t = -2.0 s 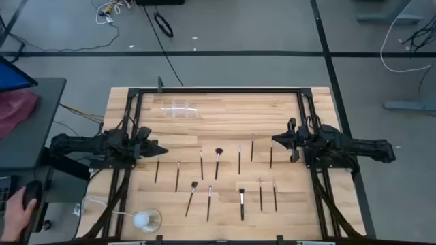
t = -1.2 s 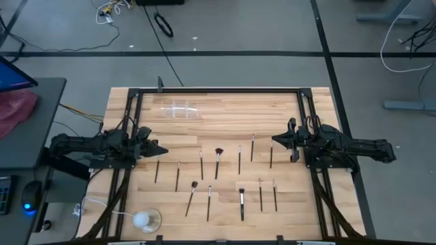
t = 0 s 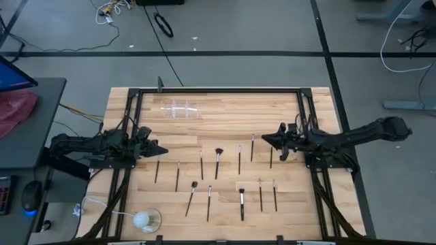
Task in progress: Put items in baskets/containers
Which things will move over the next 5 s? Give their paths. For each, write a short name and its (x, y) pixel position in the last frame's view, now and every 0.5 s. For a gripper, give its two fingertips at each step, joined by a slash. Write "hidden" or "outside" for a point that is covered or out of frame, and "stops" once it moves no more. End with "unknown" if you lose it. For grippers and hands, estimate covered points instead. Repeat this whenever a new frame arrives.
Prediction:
thin black makeup brush: (252, 148) (252, 148) (252, 148) (252, 148) (252, 148) (252, 148) (252, 148) (253, 147) (249, 146) (241, 141) (241, 141)
robot's left gripper: (168, 151)/(168, 151) (168, 151)/(168, 151) (168, 151)/(168, 151) (168, 150)/(168, 150) (168, 150)/(168, 150) (168, 150)/(168, 150) (169, 145)/(169, 145) (169, 140)/(169, 140) (174, 139)/(174, 143) (183, 137)/(183, 145) (224, 145)/(223, 155)
robot's right gripper: (261, 137)/(261, 137) (255, 150)/(255, 146) (250, 146)/(256, 139) (250, 143)/(256, 139) (252, 144)/(256, 141) (250, 143)/(254, 141) (252, 144)/(255, 141) (254, 142)/(255, 142) (247, 143)/(247, 143) (235, 136)/(235, 136) (234, 138)/(234, 138)

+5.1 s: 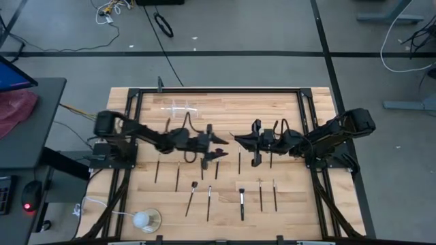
thin black makeup brush: (242, 142) (242, 142) (238, 139) (228, 134) hidden hidden hidden hidden (169, 108) stops
robot's left gripper: (231, 143)/(230, 153) (244, 141)/(243, 150) (243, 143)/(243, 144) (232, 130)/(232, 131) (195, 99)/(195, 100) (171, 95)/(172, 95) (168, 105)/(169, 106) (168, 106)/(170, 106) (167, 103)/(172, 105) (170, 91)/(176, 95) (198, 121)/(201, 126)
robot's right gripper: (235, 138)/(235, 138) (235, 140)/(235, 140) (235, 141)/(235, 141) (239, 139)/(239, 134) (238, 144)/(238, 139) (238, 148)/(238, 143) (238, 147)/(238, 143) (238, 147)/(238, 143) (238, 147)/(238, 143) (238, 144)/(238, 140) (245, 149)/(248, 142)

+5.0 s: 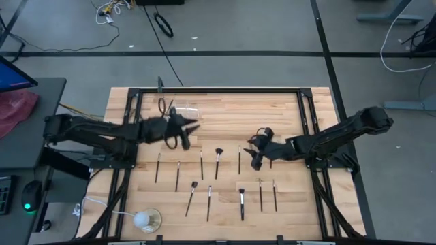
thin black makeup brush: (271, 154) (271, 154) (270, 154) (269, 154) (264, 153) (260, 152) (262, 150) (262, 150) (260, 149) (242, 139) hidden
robot's left gripper: (198, 121)/(201, 126) (212, 138)/(213, 143) (214, 135)/(216, 141) (214, 136)/(216, 141) (215, 139)/(216, 145) (223, 145)/(223, 151) (253, 142)/(251, 154) (261, 142)/(260, 148) (260, 148)/(260, 149) (244, 134)/(244, 135) (190, 99)/(191, 100)
robot's right gripper: (245, 149)/(248, 142) (267, 155)/(275, 150) (266, 152)/(271, 148) (268, 150)/(268, 150) (266, 150)/(266, 150) (249, 147)/(250, 146) (254, 145)/(254, 144) (254, 144)/(254, 144) (252, 146)/(252, 145) (260, 147)/(262, 139) (259, 149)/(261, 141)

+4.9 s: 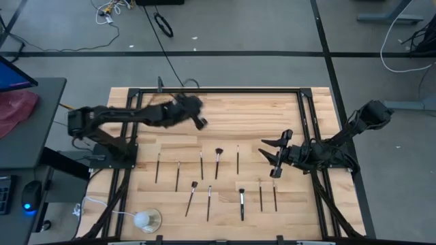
fan makeup brush: (218, 163) (218, 163) (218, 163) (218, 163) (218, 163) (218, 163) (218, 163) (218, 163) (218, 163) (215, 157) (214, 152)
thin black makeup brush: (202, 165) (202, 165) (202, 165) (202, 165) (202, 165) (202, 165) (202, 165) (202, 165) (202, 165) (202, 165) (182, 167)
robot's left gripper: (200, 104)/(201, 105) (185, 100)/(186, 101) (184, 105)/(184, 106) (181, 106)/(183, 108) (180, 102)/(184, 106) (196, 108)/(198, 112) (213, 154)/(213, 158) (214, 150)/(218, 159) (216, 152)/(221, 160) (214, 148)/(217, 152) (217, 144)/(217, 145)

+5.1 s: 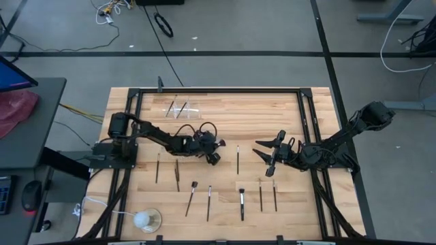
fan makeup brush: (214, 151) (228, 143) (230, 142) (231, 142) (232, 147) (233, 148) (233, 148) (232, 148) (212, 124) (191, 99) (195, 103)
thin black makeup brush: (177, 167) (166, 170) (161, 171) stops
thin black makeup brush: (176, 177) (167, 179) (161, 181) stops
robot's left gripper: (218, 144)/(219, 144) (235, 140)/(235, 140) (238, 138)/(238, 138) (238, 138)/(238, 139) (237, 139)/(237, 145) (235, 139)/(235, 145) (239, 142)/(239, 151) (239, 145)/(239, 146) (214, 107)/(214, 108) (198, 94)/(199, 95) (201, 100)/(202, 101)
robot's right gripper: (253, 149)/(255, 142) (248, 153)/(250, 147) (237, 148)/(240, 139) (224, 150)/(225, 143) (227, 147)/(227, 147) (229, 149)/(230, 148) (229, 150)/(229, 149) (230, 151)/(230, 148) (232, 147)/(234, 142) stops

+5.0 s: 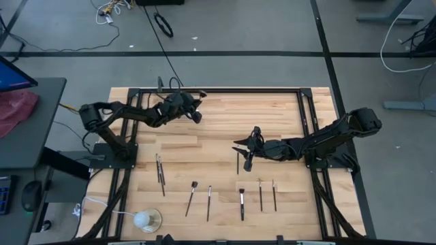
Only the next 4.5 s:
thin black makeup brush: (275, 196) (275, 196) (275, 196) (275, 196) (275, 196) (275, 196) (276, 194) (275, 193) (278, 189) (279, 179)
robot's left gripper: (201, 100)/(202, 101) (197, 102)/(199, 103) (196, 98)/(200, 102) (211, 112)/(212, 117) (216, 133)/(217, 137) (216, 136)/(217, 140) (215, 137)/(216, 141) (215, 137)/(216, 141) (215, 137)/(216, 141) (217, 140)/(217, 144)
robot's right gripper: (232, 147)/(234, 142) (232, 147)/(234, 142) (235, 146)/(237, 141) (254, 165)/(255, 157) (273, 196)/(276, 187) (272, 195)/(275, 190) (272, 192)/(274, 188) (268, 190)/(270, 184) (271, 186)/(271, 185) (270, 177)/(271, 177)

